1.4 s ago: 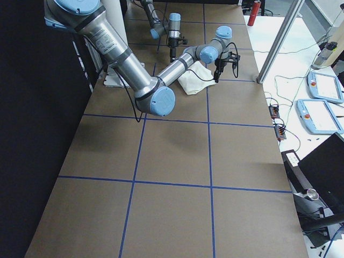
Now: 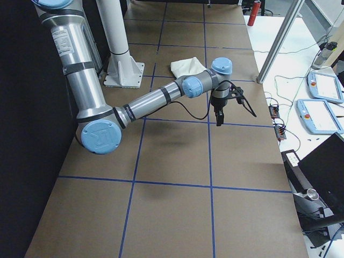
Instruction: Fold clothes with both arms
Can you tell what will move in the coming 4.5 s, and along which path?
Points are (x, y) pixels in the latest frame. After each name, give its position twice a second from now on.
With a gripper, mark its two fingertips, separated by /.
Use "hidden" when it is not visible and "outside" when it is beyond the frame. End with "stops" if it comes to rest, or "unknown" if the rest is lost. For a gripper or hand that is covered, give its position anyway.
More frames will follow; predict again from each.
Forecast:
robot's left gripper: (211, 2)/(209, 8) outside outside outside outside stops
robot's right gripper: (216, 112)/(219, 125) (201, 143)/(205, 159) (196, 150)/(200, 167) (194, 155)/(197, 172) (193, 159)/(194, 178) stops

